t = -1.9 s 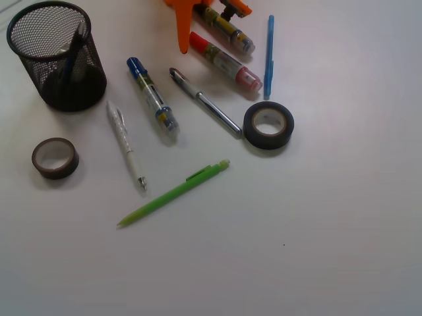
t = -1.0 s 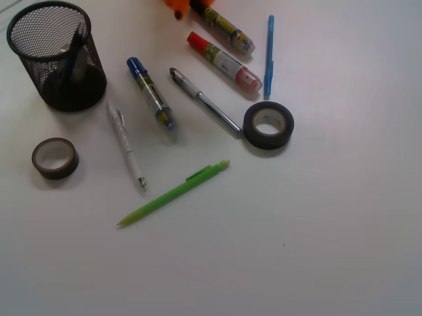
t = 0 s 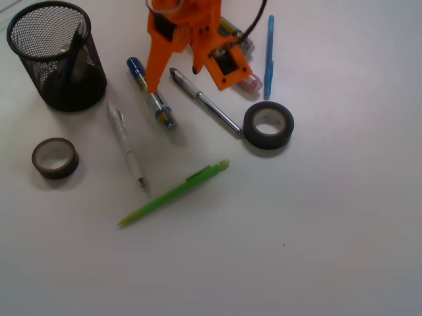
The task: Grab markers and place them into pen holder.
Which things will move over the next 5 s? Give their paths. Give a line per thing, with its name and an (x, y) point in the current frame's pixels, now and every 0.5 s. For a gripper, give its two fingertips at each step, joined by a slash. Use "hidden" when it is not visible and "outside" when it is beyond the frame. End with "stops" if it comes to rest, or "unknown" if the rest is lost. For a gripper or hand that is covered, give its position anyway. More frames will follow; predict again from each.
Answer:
blue-capped marker: (152, 94) (152, 94) (152, 94) (153, 91) (146, 65) (100, 13) (49, 5) (23, 19) (48, 39) (64, 52) (64, 52)
orange robot gripper: (152, 92)/(195, 74) (142, 110)/(187, 95) (134, 127)/(180, 114) (159, 123)/(179, 112) (152, 97)/(171, 88) (101, 38)/(125, 40) outside outside outside outside (163, 36)/(216, 32)

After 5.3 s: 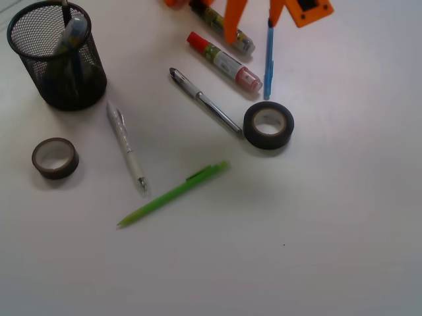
blue-capped marker: (64, 52) (64, 52) (64, 52) (64, 52) (64, 52) (64, 52) (64, 52) (64, 52) (67, 51) (69, 45) (70, 43)
red-capped marker: (225, 62) (225, 62) (225, 62) (225, 62) (231, 62) (217, 35) (152, 9) (54, 3) (35, 13) (52, 57) (56, 67)
orange robot gripper: (229, 43)/(271, 27) (224, 54)/(262, 37) (219, 65)/(253, 48) (215, 79)/(246, 61) (234, 85)/(252, 70) (223, 70)/(236, 63) (212, 59)/(224, 57) outside (1, 27)/(0, 13) (4, 28)/(0, 4) (80, 29)/(96, 9)

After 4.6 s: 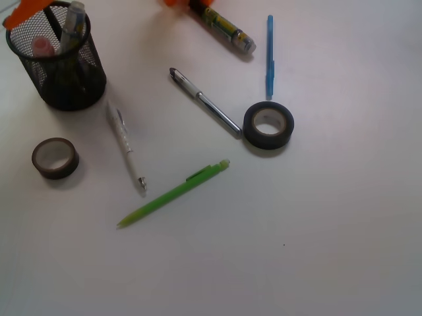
black-capped marker: (222, 26) (222, 26) (222, 26) (222, 26) (221, 26) (221, 26) (222, 26) (228, 25) (198, 21) hidden hidden
orange robot gripper: (4, 27)/(0, 0) (99, 30)/(120, 11) (178, 32)/(217, 21) (193, 37)/(227, 23) (213, 48)/(245, 34) (230, 57)/(259, 42) (230, 54)/(254, 40) (240, 50)/(257, 36) (209, 39)/(226, 30) outside outside

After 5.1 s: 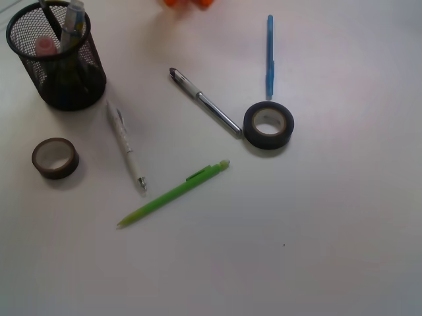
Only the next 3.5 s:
black-capped marker: hidden (32, 14) (28, 43) (30, 42) stops

